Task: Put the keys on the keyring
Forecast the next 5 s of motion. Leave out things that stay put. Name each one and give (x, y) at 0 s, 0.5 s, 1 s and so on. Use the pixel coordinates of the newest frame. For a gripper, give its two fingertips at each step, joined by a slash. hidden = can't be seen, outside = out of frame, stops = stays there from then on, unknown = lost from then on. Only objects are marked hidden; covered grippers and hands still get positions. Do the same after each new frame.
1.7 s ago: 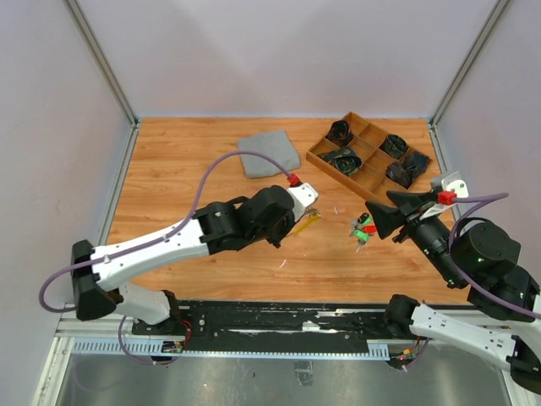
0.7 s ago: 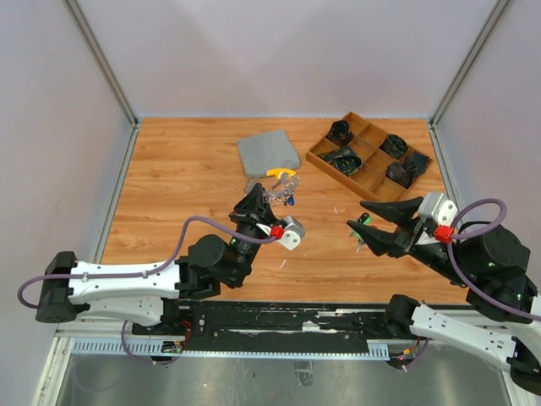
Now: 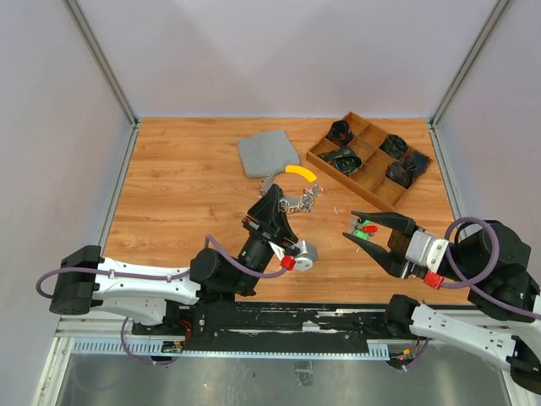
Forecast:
large metal keyring with yellow grip: (290, 189) (305, 197) (316, 208) (322, 221) (325, 235) (327, 240) (331, 242) (333, 244) stops
robot's left gripper: (279, 186)/(282, 188) (294, 194)/(297, 196) (307, 205)/(309, 208) (311, 217)/(313, 221) (313, 234)/(315, 238) (313, 236)/(315, 240) (313, 240)/(315, 243) (317, 242)/(319, 245) stops
robot's right gripper: (343, 232)/(349, 213) (338, 234)/(342, 220) (338, 234)/(341, 221) (344, 234)/(348, 219) (350, 233)/(352, 220) (339, 248)/(338, 232) (340, 249)/(340, 230) (336, 244)/(336, 233) (339, 240)/(339, 234) (346, 230)/(346, 223) (349, 246)/(350, 230)

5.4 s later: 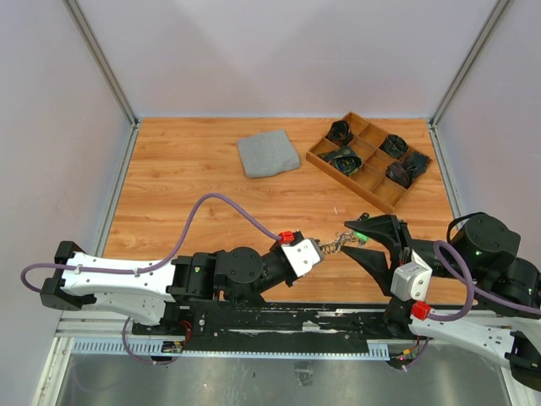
large metal keyring with yellow grip: (336, 244) (336, 244) (336, 244) (337, 245) (337, 245) (336, 243) (336, 242) (335, 233) (336, 233) (341, 244) (339, 254)
robot's left gripper: (320, 243)/(322, 247) (319, 244)/(321, 248) (319, 244)/(321, 248) (320, 244)/(322, 248) (321, 245)/(323, 249) (320, 244)/(322, 248) (321, 242)/(323, 246) (325, 237)/(328, 241) (335, 237)/(348, 263) (319, 226)/(325, 242) (324, 229)/(328, 241)
robot's right gripper: (340, 247)/(343, 226) (338, 244)/(339, 227) (337, 246)/(338, 236) (335, 247)/(335, 240) (334, 247)/(334, 242) (333, 245)/(333, 244) (334, 240)/(334, 239) (332, 219)/(333, 218) (339, 209)/(339, 208) (345, 224)/(345, 224) (344, 238)/(344, 237)

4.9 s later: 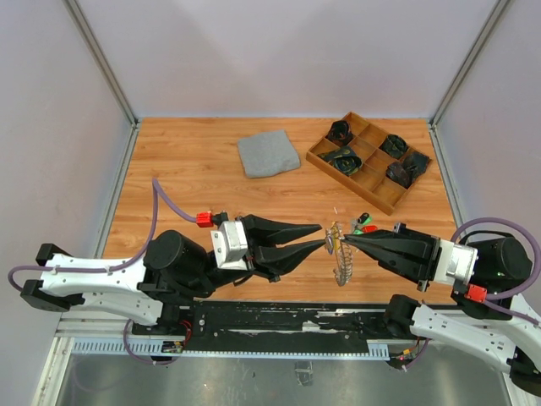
large metal keyring with yellow grip: (340, 254) (337, 254) (336, 255) (337, 258) (331, 265) (334, 270) (337, 273) (337, 271) (341, 265) (346, 253) (342, 258)
robot's left gripper: (321, 229)/(326, 241) (338, 239)/(342, 253) (342, 245)/(344, 249) (343, 250)/(343, 250) (334, 255)/(334, 255) (337, 259)/(337, 259) (339, 261)/(339, 261) (341, 261)/(341, 261) (341, 257)/(342, 263) (327, 237)/(332, 254) (315, 240)/(321, 255)
robot's right gripper: (344, 237)/(344, 237) (345, 241)/(345, 240) (346, 245)/(346, 245) (356, 252)/(359, 238) (355, 262)/(356, 251) (348, 262)/(348, 250) (344, 262)/(344, 253) (343, 263)/(343, 256) (343, 259)/(343, 259) (351, 239)/(351, 238) (344, 251)/(344, 250)

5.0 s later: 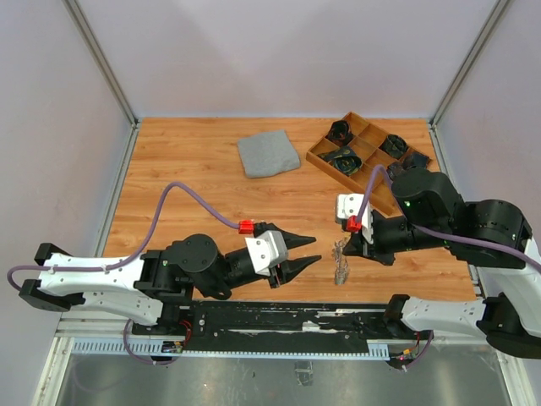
large metal keyring with yellow grip: (341, 259) (336, 270) (334, 282) (337, 282) (323, 273) (324, 263) (326, 265) (327, 266) (326, 267) (332, 273) (333, 270)
robot's left gripper: (316, 240)/(322, 255) (331, 259)/(335, 274) (339, 264)/(342, 275) (343, 271)/(343, 271) (328, 260)/(328, 260) (324, 251)/(324, 251) (329, 255)/(329, 255) (329, 256)/(329, 256) (328, 248)/(331, 260) (341, 255)/(344, 266) (340, 254)/(343, 265)
robot's right gripper: (344, 252)/(344, 252) (344, 267)/(344, 267) (345, 273)/(344, 273) (346, 274)/(345, 269) (351, 252)/(352, 239) (335, 252)/(335, 238) (329, 254)/(329, 243) (329, 253)/(328, 253) (334, 252)/(334, 251) (337, 258)/(337, 257) (339, 258)/(339, 257)

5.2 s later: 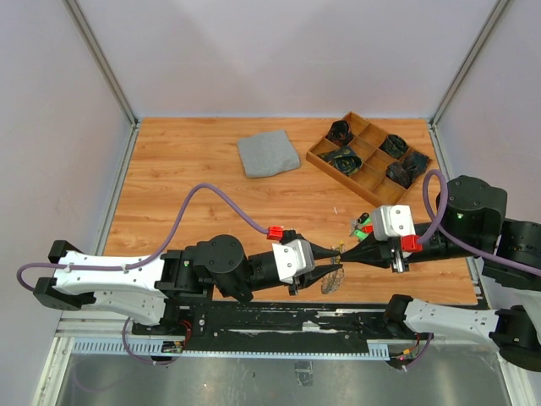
large metal keyring with yellow grip: (334, 269) (338, 266) (334, 263) (326, 260) (320, 258) (314, 256) (308, 252) stops
key with green tag: (361, 239) (361, 239) (361, 239) (361, 239) (361, 239) (361, 239) (361, 240) (363, 241) (356, 243) (347, 245) (344, 246)
robot's left gripper: (340, 255)/(343, 265) (342, 258)/(342, 258) (335, 257)/(335, 257) (326, 250)/(326, 250) (324, 249)/(324, 249) (308, 232)/(308, 232) (305, 239)/(305, 239) (308, 241)/(308, 241) stops
robot's right gripper: (340, 258)/(340, 257) (341, 258)/(341, 257) (356, 256)/(358, 234) (367, 200)/(388, 180) (365, 184)/(388, 179) (365, 220)/(382, 227) (359, 233)/(375, 240) (360, 235)/(373, 239) (354, 239)/(363, 241) (345, 244)/(353, 243) (345, 229)/(357, 227)

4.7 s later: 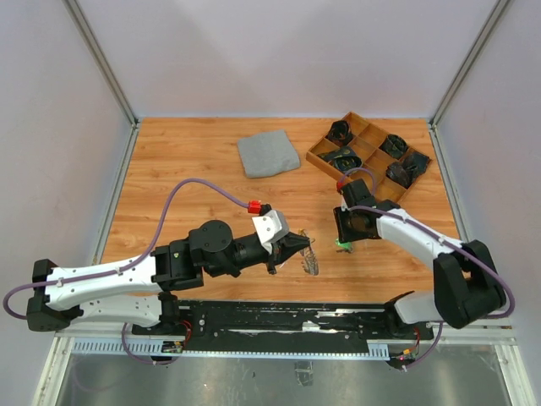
robot's right gripper: (341, 240)/(350, 238) (352, 232)/(363, 232) (345, 245)/(356, 245) (346, 250)/(355, 250) (350, 249)/(351, 249) (336, 242)/(344, 240) (350, 247)/(359, 245) (349, 247)/(357, 245) (346, 243)/(352, 241) (344, 246)/(349, 244) (345, 246)/(349, 245)

